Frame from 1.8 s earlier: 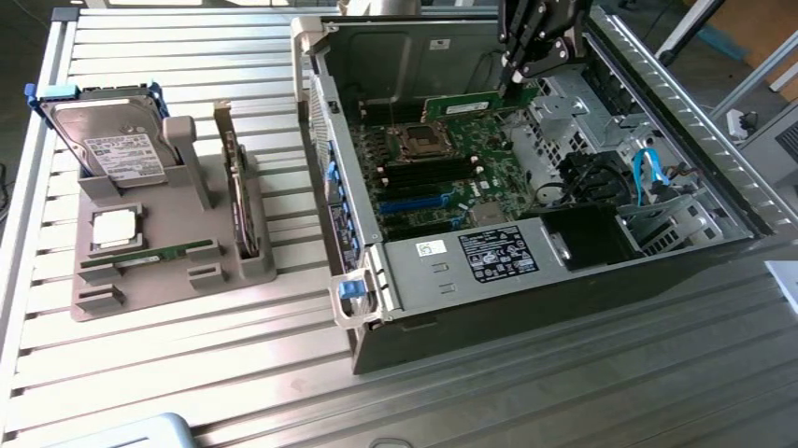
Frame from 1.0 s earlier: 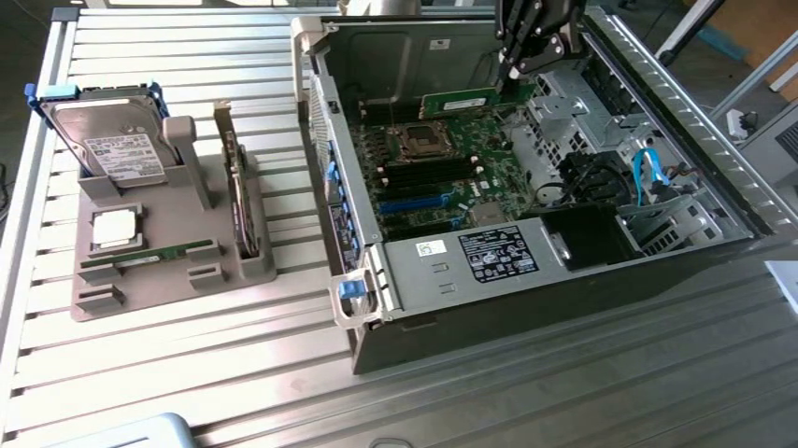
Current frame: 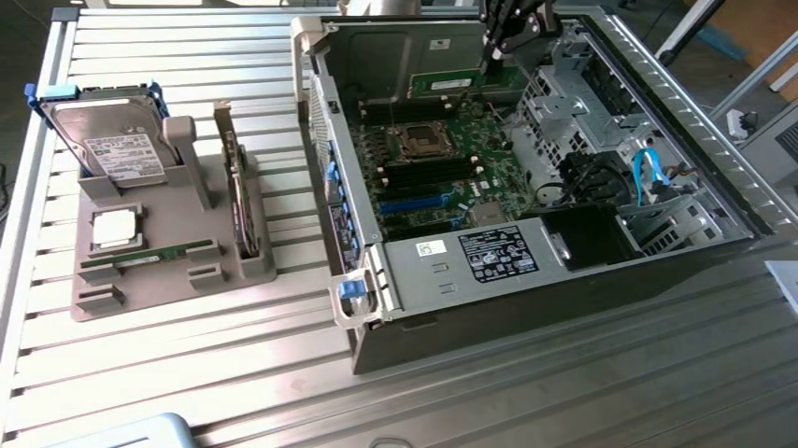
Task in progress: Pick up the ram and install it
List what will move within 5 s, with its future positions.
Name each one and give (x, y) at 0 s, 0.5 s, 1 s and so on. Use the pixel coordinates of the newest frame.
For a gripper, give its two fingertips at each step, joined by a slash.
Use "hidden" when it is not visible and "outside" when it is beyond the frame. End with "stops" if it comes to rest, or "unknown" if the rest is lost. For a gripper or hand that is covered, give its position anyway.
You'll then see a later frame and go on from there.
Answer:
green RAM stick: (464, 81) (462, 81) (460, 82) (458, 84) (457, 86) (456, 92) (454, 99) (453, 107) (451, 115) (450, 121) (448, 128)
gripper: (489, 66)/(490, 67) (486, 63)/(487, 64) (484, 67)/(485, 68) (483, 69)/(484, 71) (482, 72)/(483, 73) (482, 78)/(482, 79) (480, 86)/(481, 87) (479, 95)/(479, 96) (477, 102)/(477, 103) (475, 107)/(476, 108) (473, 115)/(473, 117)

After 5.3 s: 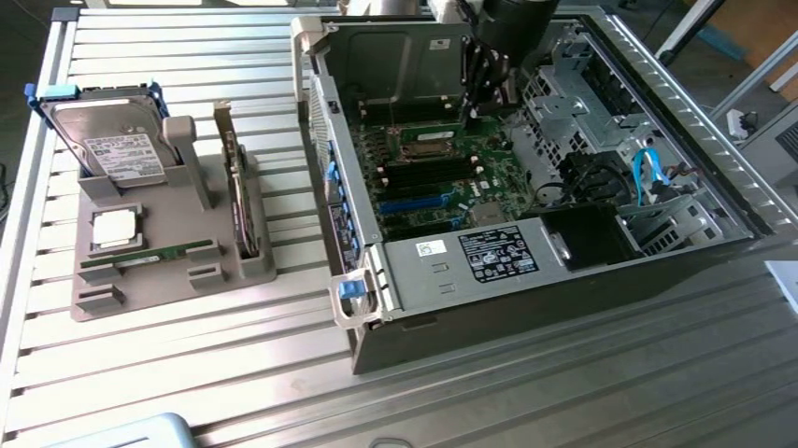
green RAM stick: (446, 133) (445, 137) (445, 138) (445, 139) (445, 142) (445, 144) (444, 147) (442, 152) (438, 157) stops
gripper: (471, 121)/(472, 123) (469, 127)/(470, 128) (469, 127)/(470, 128) (470, 127)/(470, 128) (470, 130)/(470, 131) (470, 133)/(470, 134) (471, 135)/(471, 137) (468, 141)/(468, 142) (463, 147)/(464, 149) stops

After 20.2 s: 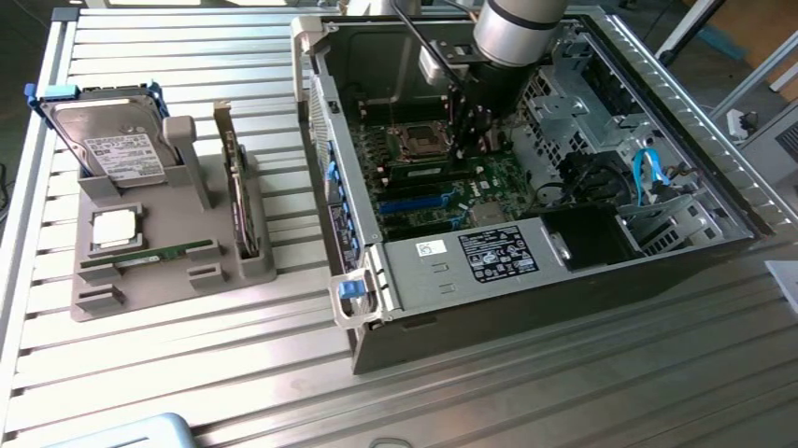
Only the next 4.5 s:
gripper: (457, 160)/(458, 161) (457, 161)/(457, 162) (457, 162)/(457, 164) (456, 163)/(457, 164) (456, 161)/(458, 166) (454, 156)/(460, 171) (455, 153)/(461, 169) (460, 140)/(467, 155) (464, 127)/(472, 143) (471, 109)/(479, 125)

